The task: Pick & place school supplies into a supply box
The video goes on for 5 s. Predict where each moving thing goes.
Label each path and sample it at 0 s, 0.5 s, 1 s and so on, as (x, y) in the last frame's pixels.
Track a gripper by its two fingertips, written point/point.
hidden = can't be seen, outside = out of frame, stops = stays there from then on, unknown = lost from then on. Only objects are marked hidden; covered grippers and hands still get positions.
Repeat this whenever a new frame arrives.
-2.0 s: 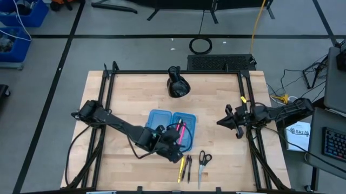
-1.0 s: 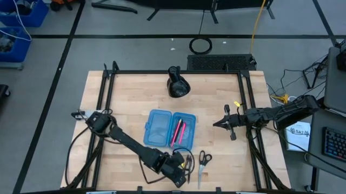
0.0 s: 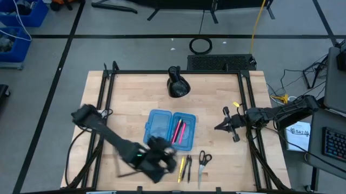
robot's left gripper: (174, 146)/(179, 152) (151, 136)/(155, 144) (145, 115)/(147, 120) (148, 120)/(148, 120) (145, 127)/(145, 127) (142, 130)/(142, 131) (141, 135)/(141, 135) stops
robot's right gripper: (215, 129)/(215, 129) (218, 135)/(218, 135) (221, 133)/(221, 133) (209, 140)/(209, 140) (195, 163)/(195, 163) (204, 164)/(204, 164) (198, 160)/(201, 160) (201, 158)/(206, 158) (202, 157)/(206, 157) (207, 151)/(211, 149) (208, 152)/(210, 151)

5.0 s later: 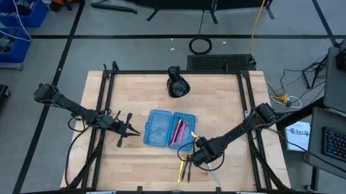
black-handled scissors: (208, 164) (206, 156) (198, 150) (186, 141) (183, 123) (183, 126) (183, 129) stops
robot's right gripper: (208, 152)/(210, 151) (204, 148)/(205, 147) (198, 143)/(198, 142) (187, 134)/(188, 134) (183, 114)/(184, 114) (183, 117)/(183, 117) (184, 121)/(184, 121) (182, 120)/(187, 119) (178, 127)/(181, 126) (177, 164)/(177, 164) (170, 170)/(170, 170)

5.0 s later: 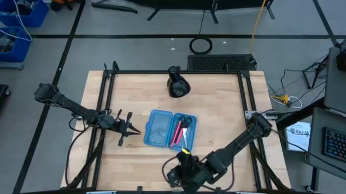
slim black pen: hidden hidden hidden hidden hidden (190, 169) hidden (194, 175) (196, 174) (199, 170) hidden
robot's right gripper: (172, 170)/(172, 170) (190, 171)/(190, 171) (189, 172)/(189, 172) (186, 167)/(190, 166) (187, 170)/(193, 169) (188, 172)/(193, 171) (199, 175)/(203, 173) (205, 173)/(207, 171) (204, 173)/(204, 172) (199, 168)/(200, 168) (187, 165)/(188, 165)

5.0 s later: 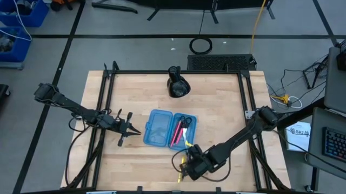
robot's right gripper: (189, 166)/(189, 166) (178, 134)/(178, 134) (176, 128)/(177, 128) (183, 132)/(183, 132) (178, 131)/(183, 132) (177, 140)/(179, 138) (179, 178)/(180, 177) (168, 183)/(168, 183) (186, 171)/(186, 171) (181, 171)/(183, 171) (183, 175)/(187, 174)

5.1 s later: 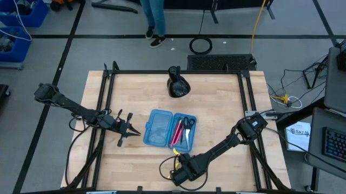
dark grip pen: hidden hidden (182, 157) (179, 144) (174, 126) (171, 114) (169, 113) stops
robot's left gripper: (141, 134)/(140, 136) (141, 134)/(140, 136) (141, 134)/(140, 136) (141, 134)/(141, 136) (141, 134)/(140, 136) (141, 134)/(140, 136) (141, 134)/(141, 135) (144, 124)/(144, 125) (157, 117)/(157, 118) (172, 112)/(172, 114) (167, 107)/(166, 115)
robot's right gripper: (185, 175)/(188, 174) (191, 176)/(192, 175) (186, 166)/(186, 166) (180, 140)/(181, 140) (184, 133)/(184, 133) (179, 135)/(179, 135) (188, 126)/(188, 126) (194, 123)/(194, 123) (200, 121)/(200, 121) (203, 120)/(203, 120) (204, 120)/(204, 120)

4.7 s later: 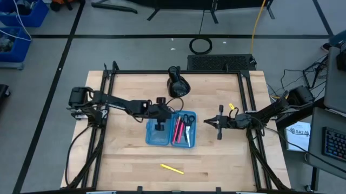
dark grip pen: (167, 112) (167, 112) (167, 112) (168, 112) (168, 111) (172, 113) (176, 117) (179, 121) (181, 124) (182, 125) (183, 126)
robot's left gripper: (171, 112)/(170, 116) (166, 106)/(165, 114) (168, 108)/(167, 115) (168, 109)/(167, 115) (168, 109)/(167, 111) (168, 111)/(168, 112) (180, 120)/(180, 121) (188, 122)/(189, 122) (186, 121)/(187, 121) (185, 122)/(188, 123) (169, 137)/(169, 142)
robot's right gripper: (204, 120)/(204, 120) (204, 120)/(204, 120) (204, 120)/(204, 120) (204, 119)/(204, 119) (204, 118)/(204, 118) (204, 118)/(204, 118) (204, 119)/(204, 119) (203, 120)/(203, 120) (203, 124)/(203, 124) (203, 124)/(203, 124) (204, 127)/(204, 127)

